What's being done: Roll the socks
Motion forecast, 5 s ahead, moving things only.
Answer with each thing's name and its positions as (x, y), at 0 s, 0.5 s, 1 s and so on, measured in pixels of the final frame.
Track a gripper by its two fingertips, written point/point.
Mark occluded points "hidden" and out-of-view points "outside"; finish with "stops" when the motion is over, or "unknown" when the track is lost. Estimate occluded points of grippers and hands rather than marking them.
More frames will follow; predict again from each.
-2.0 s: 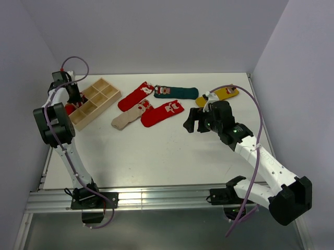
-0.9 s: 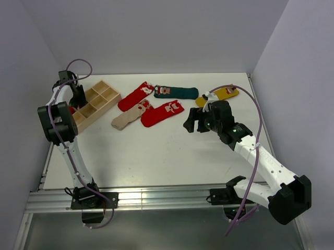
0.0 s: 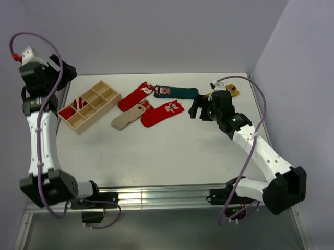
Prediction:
yellow sock: (218, 96) (218, 96) (207, 111) (197, 127) (189, 136) (188, 136) (178, 133) (179, 133) (182, 138) (181, 143) (185, 141)
robot's left gripper: (59, 80)/(74, 68) (94, 115)/(111, 109) (96, 120)/(112, 114) (99, 121)/(115, 116) (100, 120)/(116, 116) stops
robot's right gripper: (190, 111)/(207, 113) (200, 101)/(213, 107) (194, 99)/(205, 104) (181, 131)/(193, 135) (163, 144)/(177, 144) (163, 153)/(177, 151) (144, 130)/(157, 129) (186, 127)/(199, 129) (189, 145)/(201, 148) (161, 141)/(173, 139) (156, 140)/(167, 137)

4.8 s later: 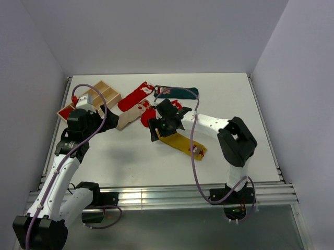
yellow sock: (182, 143) (193, 137) (202, 139) (189, 139) (173, 137) (172, 137) (170, 138) stops
robot's right gripper: (153, 140)/(164, 136) (174, 124)/(186, 125) (193, 132)/(205, 135) (186, 149)/(194, 151) (159, 131)/(167, 132) (172, 151)/(175, 150) (162, 156)/(164, 155) (159, 153)/(162, 151) (154, 160)/(158, 155) (156, 162)/(159, 156) (155, 162)/(157, 157)

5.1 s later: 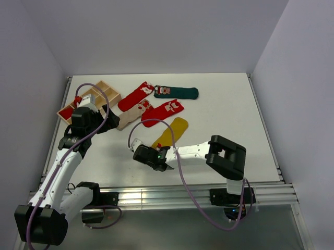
robot's left gripper: (103, 123)/(118, 118) (105, 127)/(119, 121) (121, 143)/(133, 135) (136, 151)/(146, 144) (145, 147)/(152, 141) (150, 145)/(153, 143) (152, 144)/(152, 144) (149, 144)/(149, 144) stops
robot's right gripper: (156, 159)/(157, 158) (156, 157)/(156, 157) (156, 155)/(156, 155) (157, 150)/(157, 150) (158, 149)/(158, 149) (158, 149)/(158, 149) (159, 149)/(160, 148) (152, 153)/(159, 148) (153, 155)/(158, 149) (151, 153)/(155, 149) (153, 151)/(153, 151)

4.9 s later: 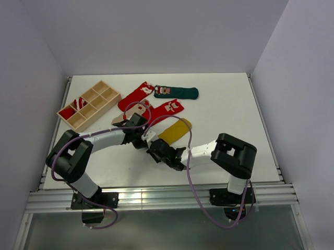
robot's left gripper: (148, 145)/(148, 145) (141, 142)/(147, 137) (143, 146)/(146, 143) (148, 147)/(151, 145) (149, 147)/(153, 144) (153, 143)/(155, 142) (155, 142)/(155, 141) (153, 142)/(153, 142) (151, 143)/(151, 143) stops
robot's right gripper: (153, 151)/(153, 151) (157, 148)/(157, 148) (158, 149)/(158, 149) (159, 149)/(159, 149) (159, 149)/(159, 149) (158, 149)/(158, 149) (159, 146)/(161, 147) (163, 146)/(167, 144) (159, 149)/(160, 148) (162, 148)/(164, 147) (153, 151)/(158, 147)

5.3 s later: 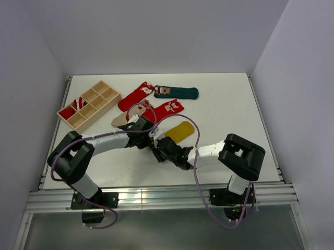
yellow sock: (174, 135) (174, 135) (174, 136) (177, 138) stops
robot's left gripper: (149, 144)/(149, 144) (148, 143)/(148, 143) (143, 143)/(148, 139) (144, 144)/(150, 138) (150, 147)/(156, 142) (154, 147)/(160, 142) (156, 146)/(162, 141) (160, 144)/(163, 143) (160, 142)/(160, 142) (157, 144)/(157, 144) (156, 144)/(156, 144)
robot's right gripper: (154, 153)/(158, 149) (154, 150)/(157, 148) (158, 149)/(158, 149) (163, 150)/(163, 150) (165, 151)/(165, 151) (165, 151)/(165, 151) (165, 151)/(165, 151) (166, 151)/(166, 151) (170, 147)/(173, 148) (163, 147)/(169, 145) (159, 151)/(164, 148)

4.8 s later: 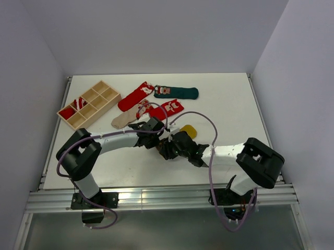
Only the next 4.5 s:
robot's left gripper: (157, 144)/(157, 144) (156, 144)/(156, 144) (152, 145)/(157, 142) (153, 145)/(160, 140) (157, 146)/(163, 142) (161, 145)/(165, 143) (164, 143)/(164, 143) (160, 143)/(160, 143) stops
robot's right gripper: (160, 152)/(165, 149) (159, 150)/(162, 148) (164, 149)/(164, 149) (169, 149)/(169, 149) (169, 149)/(169, 149) (169, 149)/(169, 149) (170, 147)/(173, 148) (166, 146)/(172, 144) (160, 153)/(166, 149) (162, 149)/(164, 149)

